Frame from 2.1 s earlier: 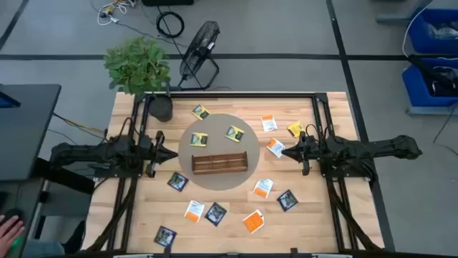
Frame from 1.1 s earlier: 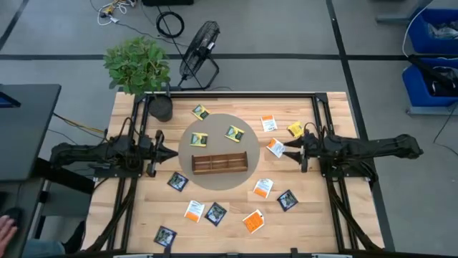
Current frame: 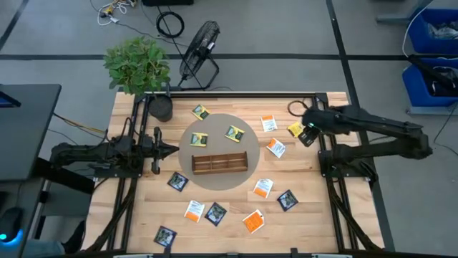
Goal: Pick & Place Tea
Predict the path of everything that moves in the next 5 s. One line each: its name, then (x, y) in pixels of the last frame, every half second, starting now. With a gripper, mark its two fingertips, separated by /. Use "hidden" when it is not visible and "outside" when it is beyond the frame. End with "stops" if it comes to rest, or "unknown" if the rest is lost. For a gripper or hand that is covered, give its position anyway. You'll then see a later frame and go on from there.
yellow tea bag: (296, 129) (296, 129) (296, 129) (296, 129) (296, 129) (287, 130) (273, 133) (259, 135) (254, 140) (252, 144) (250, 147)
robot's left gripper: (180, 149)/(180, 149) (180, 149)/(180, 149) (180, 149)/(180, 149) (180, 149)/(180, 149) (180, 149)/(180, 149) (180, 149)/(180, 149) (180, 152)/(180, 152) (171, 140)/(171, 143) (189, 130)/(190, 138) (226, 136)/(225, 146) (247, 142)/(246, 153)
robot's right gripper: (306, 130)/(313, 123) (296, 123)/(303, 117) (291, 133)/(300, 126) (291, 137)/(300, 131) (292, 136)/(295, 134) (294, 132)/(294, 132) (271, 126)/(271, 126) (262, 139)/(262, 139) (259, 144)/(259, 144) (257, 147)/(257, 147) (256, 150)/(256, 150)

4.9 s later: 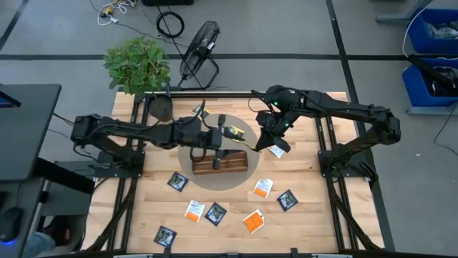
yellow tea bag: (250, 147) (250, 146) (250, 146) (249, 147) (246, 148) (228, 146) (209, 146) (205, 141) stops
robot's left gripper: (246, 142)/(244, 152) (252, 142)/(251, 152) (252, 146)/(252, 148) (250, 149)/(250, 149) (246, 149)/(246, 149) (220, 146)/(220, 146) (203, 146)/(203, 146) (200, 142)/(200, 142) (200, 140)/(200, 140) stops
robot's right gripper: (256, 150)/(256, 150) (255, 150)/(255, 150) (255, 150)/(255, 150) (258, 150)/(256, 146) (267, 148)/(264, 139) (264, 145)/(262, 136) (252, 149)/(249, 140) (230, 137)/(229, 127) (217, 140)/(216, 130) stops

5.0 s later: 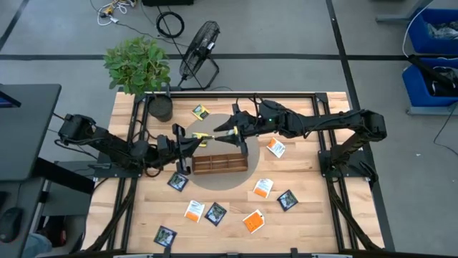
yellow tea bag: (207, 138) (208, 138) (208, 140) (205, 149) (203, 162) stops
robot's left gripper: (202, 139)/(202, 139) (203, 138)/(203, 138) (204, 142)/(204, 142) (199, 137)/(203, 146) (200, 143)/(201, 144) (196, 139)/(199, 143) (195, 141)/(200, 150) (198, 149)/(202, 158) stops
robot's right gripper: (215, 139)/(214, 132) (214, 138)/(214, 138) (215, 140)/(215, 140) (217, 140)/(217, 140) (219, 142)/(219, 142) (228, 137)/(227, 131) (243, 137)/(244, 126) (272, 156)/(274, 146) (245, 134)/(249, 126) (238, 133)/(239, 124) (241, 132)/(240, 123)

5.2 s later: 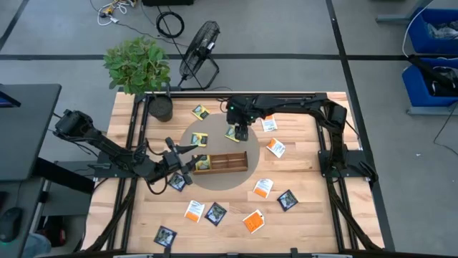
robot's right gripper: (237, 130)/(239, 121) (231, 127)/(235, 118) (231, 133)/(235, 125) (233, 136)/(238, 126) (234, 139)/(240, 128) (235, 138)/(239, 129) (235, 136)/(238, 130) (237, 135)/(238, 132) (237, 131)/(237, 130) (235, 125)/(236, 124) (232, 121)/(233, 120)

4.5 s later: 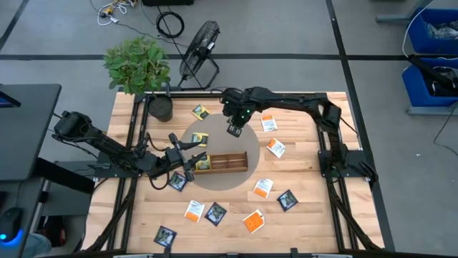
robot's left gripper: (202, 143)/(206, 152) (202, 143)/(206, 152) (202, 144)/(206, 153) (200, 139)/(204, 148) (198, 130)/(202, 139) (201, 127)/(204, 136) (200, 123)/(205, 131) (200, 125)/(206, 133) (202, 122)/(207, 130) (204, 126)/(206, 128) (206, 128)/(206, 128)
robot's right gripper: (235, 125)/(236, 124) (232, 121)/(233, 120) (219, 121)/(219, 121) (207, 124)/(207, 124) (201, 123)/(201, 123) stops

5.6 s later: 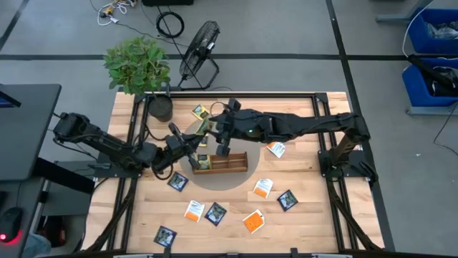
yellow and green tea bag: (203, 127) (204, 131) (205, 135) (206, 139) (207, 140) (207, 141) (208, 142) (214, 138) (224, 132) (228, 132) (235, 132)
robot's left gripper: (206, 133)/(206, 133) (206, 141)/(206, 141) (204, 140)/(204, 140) (201, 143)/(201, 143) (202, 146)/(202, 146) (202, 147)/(202, 147) (202, 146)/(202, 147) (201, 142)/(202, 148) (194, 132)/(197, 138) (197, 139)/(200, 143) (201, 142)/(203, 147)
robot's right gripper: (206, 130)/(209, 119) (232, 134)/(233, 119) (229, 142)/(227, 127) (214, 144)/(210, 131) (207, 148)/(204, 133) (209, 145)/(206, 135) (208, 141)/(208, 140) (216, 134)/(216, 134) (233, 124)/(233, 124) (234, 131)/(234, 131) (248, 127)/(248, 127)

